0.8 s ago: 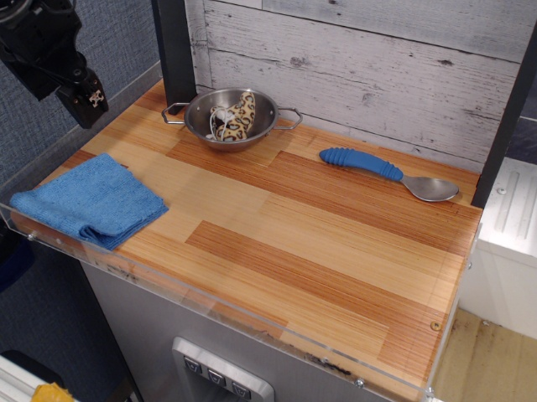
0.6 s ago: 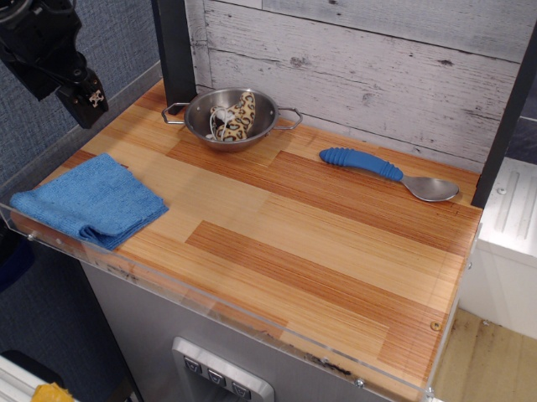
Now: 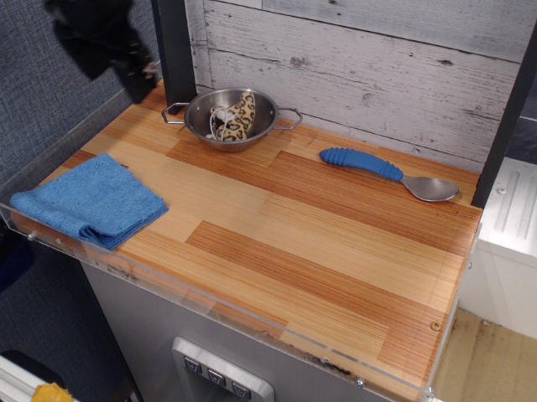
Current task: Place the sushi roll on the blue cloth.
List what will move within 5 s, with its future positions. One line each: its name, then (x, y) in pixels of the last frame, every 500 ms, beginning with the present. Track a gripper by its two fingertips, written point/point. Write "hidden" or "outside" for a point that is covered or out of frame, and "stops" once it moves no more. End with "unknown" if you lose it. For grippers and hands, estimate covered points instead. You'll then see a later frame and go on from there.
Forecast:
leopard-print plush toy: (234, 120) (234, 120) (234, 120) (234, 120) (234, 121) (235, 123) (242, 113) (250, 98) (231, 70) (166, 81) (92, 116)
steel bowl with two handles: (232, 119) (232, 119) (232, 119) (232, 119) (233, 120) (235, 121) (238, 124) stops
black robot gripper: (94, 78)/(141, 101) (155, 62)/(200, 83) (182, 82)/(225, 103) (208, 102)/(251, 122) (218, 114)/(253, 132) (228, 121)/(249, 135) (237, 110)/(257, 121) (246, 91)/(266, 101) (228, 63)/(248, 74) (164, 76)/(182, 87) (90, 114)/(107, 126)

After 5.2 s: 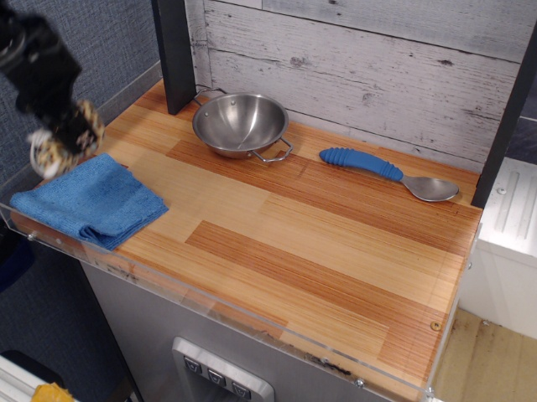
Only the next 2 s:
leopard-print plush toy: (68, 142) (69, 174) (78, 181) stops
black robot gripper: (65, 141)/(81, 154) (68, 173)/(82, 186) (77, 180)/(91, 193) (79, 149)/(102, 166) (82, 101)/(113, 121)

